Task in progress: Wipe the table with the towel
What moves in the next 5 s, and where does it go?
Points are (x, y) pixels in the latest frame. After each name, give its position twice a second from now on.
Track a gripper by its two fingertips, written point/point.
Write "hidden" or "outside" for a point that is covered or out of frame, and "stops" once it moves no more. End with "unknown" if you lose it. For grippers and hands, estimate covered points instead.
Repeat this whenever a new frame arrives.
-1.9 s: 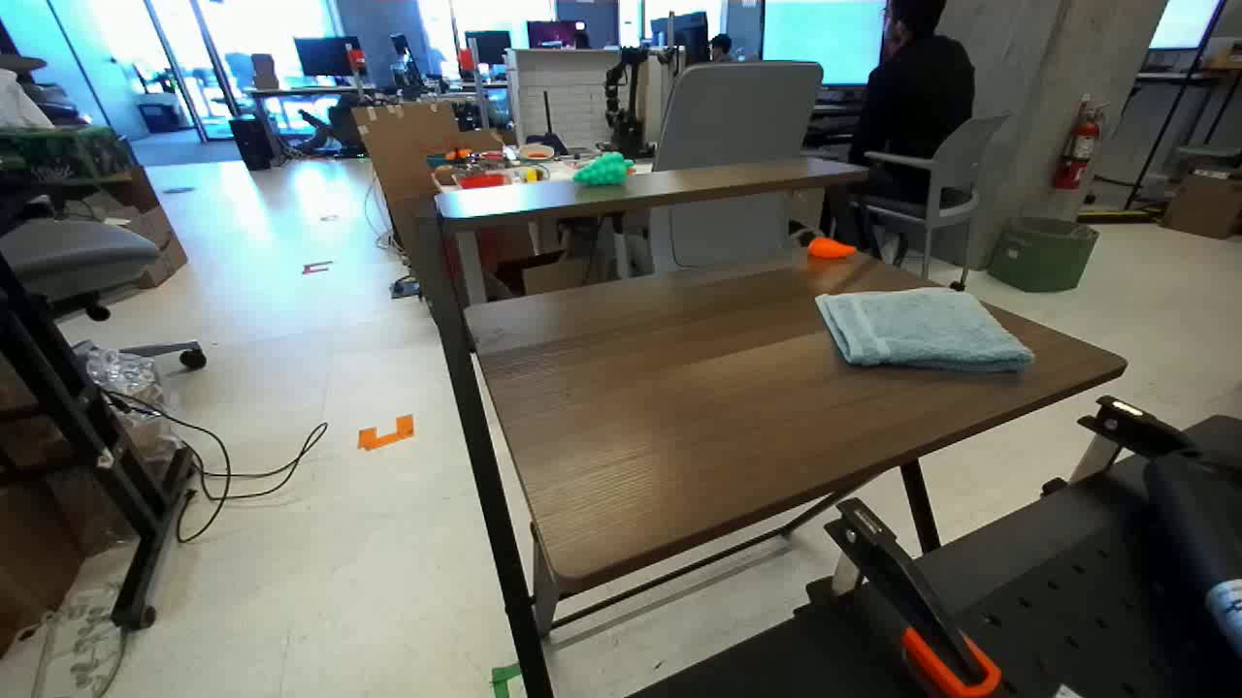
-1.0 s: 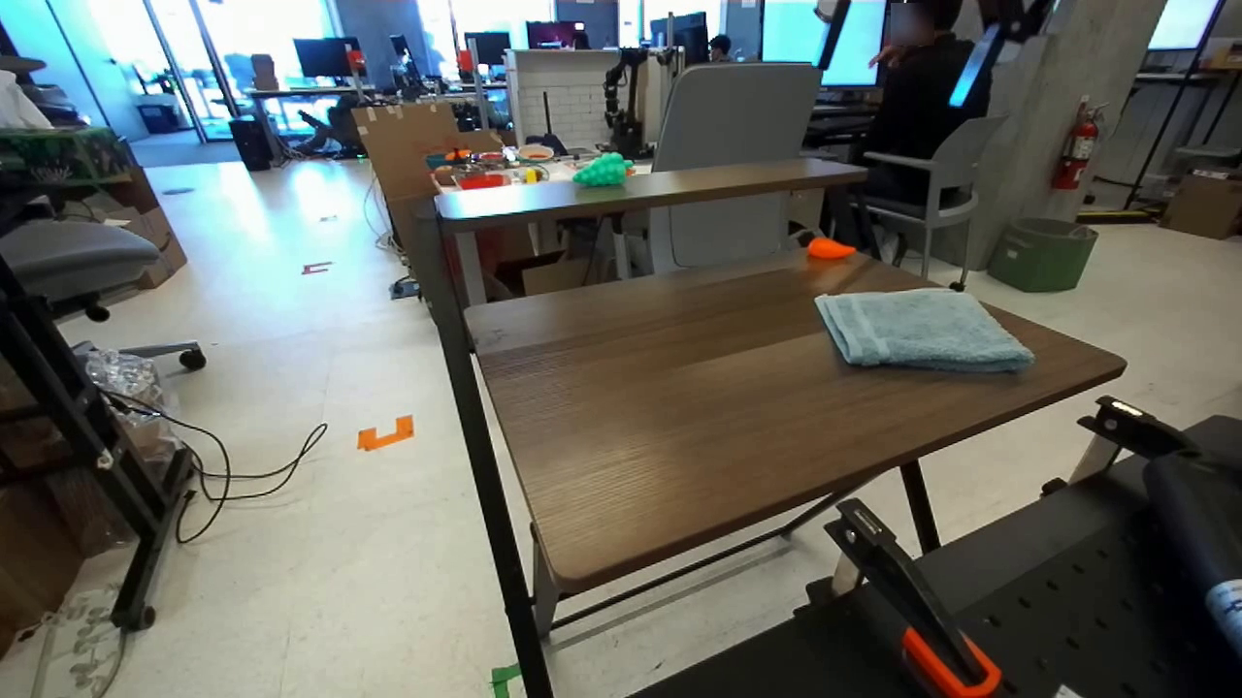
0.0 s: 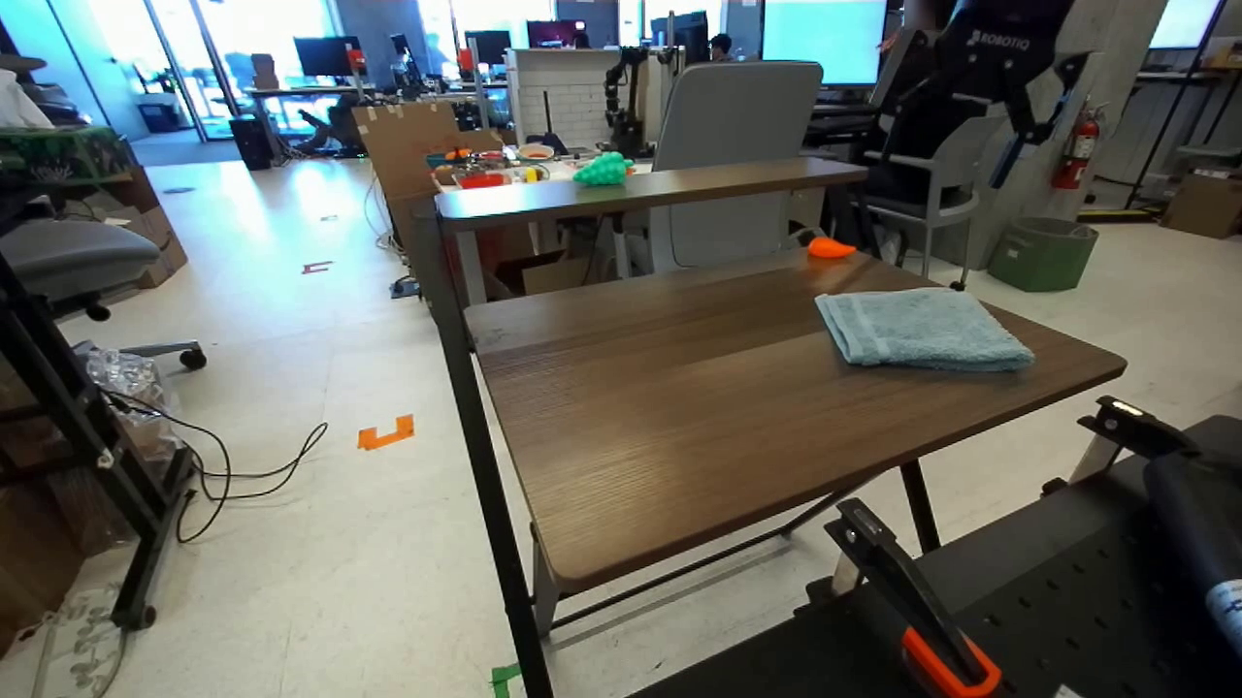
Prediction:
light blue towel: (920, 330) (920, 330) (920, 330) (920, 330) (920, 330) (934, 326) (943, 324) (930, 338) (917, 351) (898, 350) (867, 318)
gripper: (992, 185)/(890, 164) (1045, 269)/(947, 267) (1044, 315)/(954, 311) (1047, 288)/(957, 277) (965, 325)/(882, 302) (939, 347)/(867, 319) (956, 344)/(885, 316) (960, 351)/(887, 325) (976, 393)/(888, 372) (904, 382)/(823, 359) (863, 344)/(809, 319)

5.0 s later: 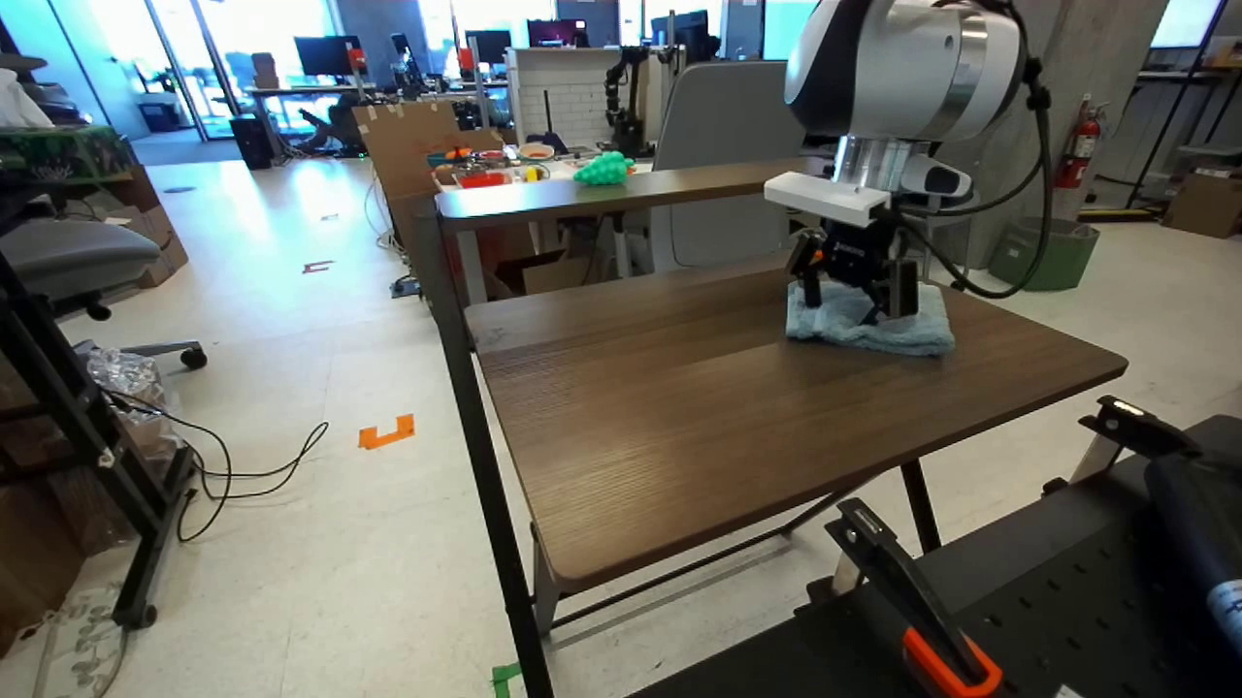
light blue towel: (867, 318) (762, 338) (752, 373) (751, 378) (710, 381) (625, 432) (576, 470) (624, 476) (672, 480) (701, 477) (702, 480)
brown wooden table: (757, 378) (757, 378) (757, 378) (757, 378) (757, 378) (757, 378) (759, 378) (782, 376) (806, 372) (821, 368) (821, 368)
orange toy: hidden (831, 248) (831, 248) (831, 248) (831, 248) (831, 248) (832, 248) (841, 246) (850, 243) stops
green toy: (603, 171) (603, 171) (603, 171) (603, 171) (603, 171) hidden hidden hidden hidden (648, 169) hidden
gripper: (863, 344)/(809, 319) (754, 378)/(698, 352) (765, 415)/(686, 396) (765, 415)/(685, 396) (731, 423)/(654, 401) (612, 495)/(518, 474) (608, 518)/(508, 502) (640, 525)/(542, 506) (722, 525)/(622, 507) (735, 523)/(632, 498) (743, 500)/(637, 491)

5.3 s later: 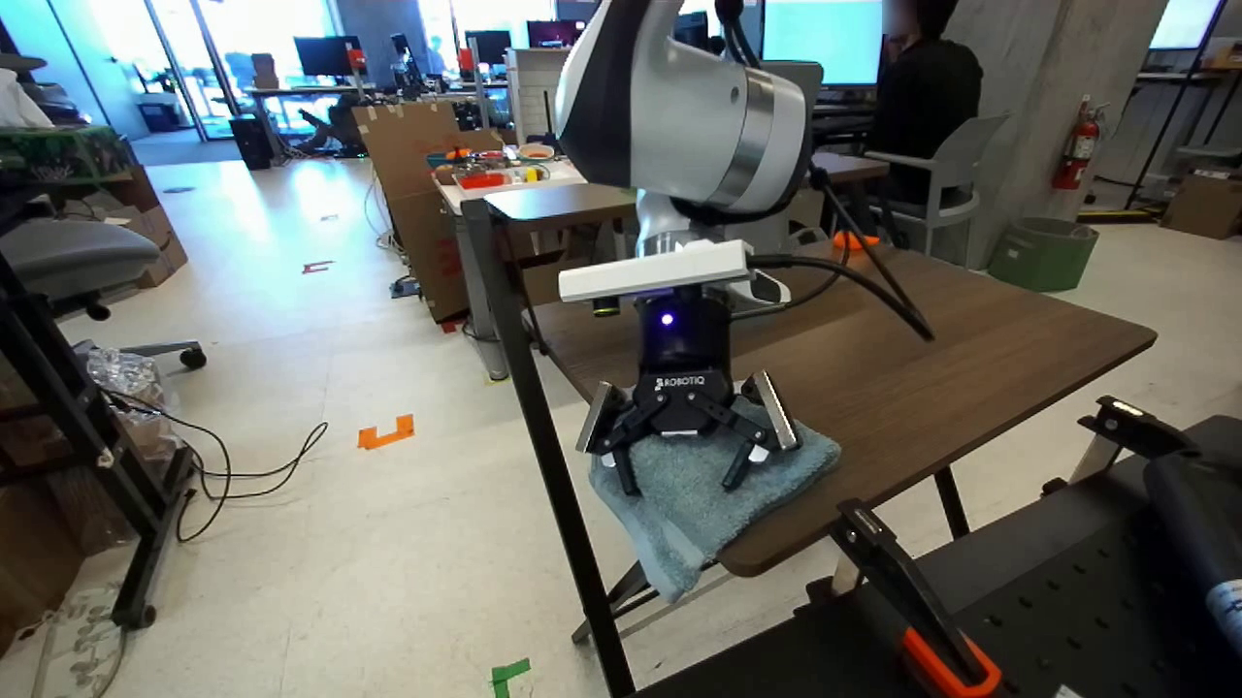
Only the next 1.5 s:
gripper: (744, 518)/(636, 515) (742, 519)/(633, 518) (737, 458)/(624, 456) (781, 381)/(657, 378)

